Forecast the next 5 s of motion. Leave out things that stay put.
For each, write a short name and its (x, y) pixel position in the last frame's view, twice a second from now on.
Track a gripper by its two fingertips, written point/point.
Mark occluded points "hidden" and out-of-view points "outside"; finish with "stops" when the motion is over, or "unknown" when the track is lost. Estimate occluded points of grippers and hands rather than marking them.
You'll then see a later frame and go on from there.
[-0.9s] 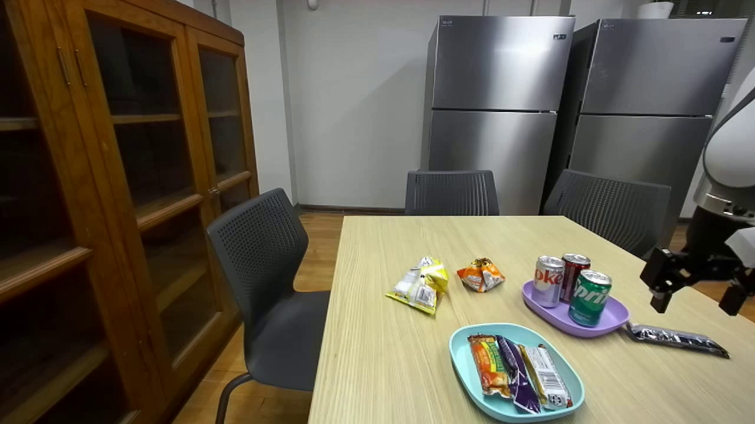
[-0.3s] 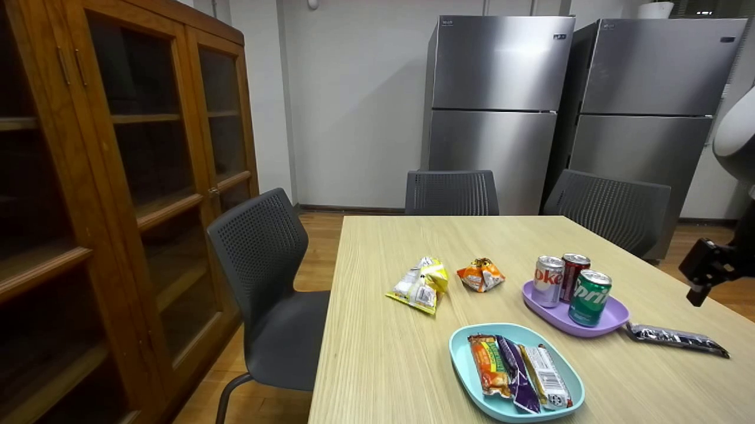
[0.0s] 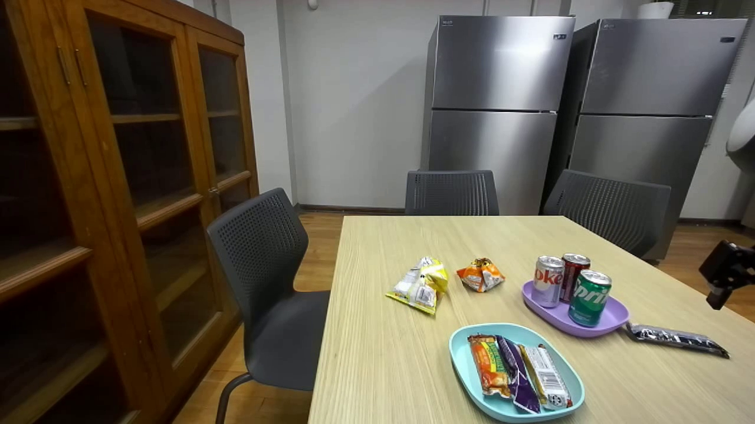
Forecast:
black and silver snack bar: (676, 339) (676, 339) (676, 339) (676, 339) (676, 339) (676, 339) (676, 339) (679, 337) (688, 331) (703, 321) (710, 313)
gripper: outside/(717, 307) outside/(731, 310) outside/(719, 315) outside/(693, 327) (728, 354)/(666, 324) (712, 353)/(655, 324) (700, 355)/(653, 330) (686, 348)/(670, 339) (698, 341)/(685, 334) (714, 329)/(700, 322) (723, 323)/(706, 317)

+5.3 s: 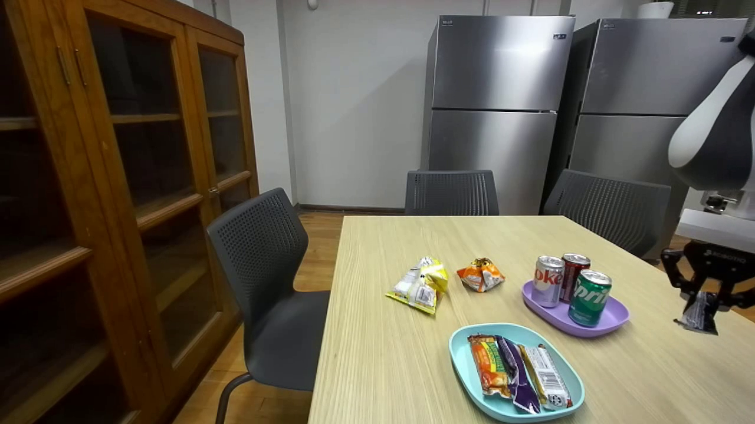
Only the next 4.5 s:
black and silver snack bar: (701, 311) (663, 310) (619, 315) (584, 328) (555, 341) (532, 351) (509, 361) (497, 366) stops
gripper: (706, 320)/(689, 314) (666, 314)/(650, 310) (619, 316)/(604, 313) (577, 321)/(563, 320) (549, 339)/(536, 340) (528, 354)/(516, 355) (528, 353)/(501, 357) (544, 327)/(493, 334) (568, 312)/(515, 318) (593, 298)/(544, 308)

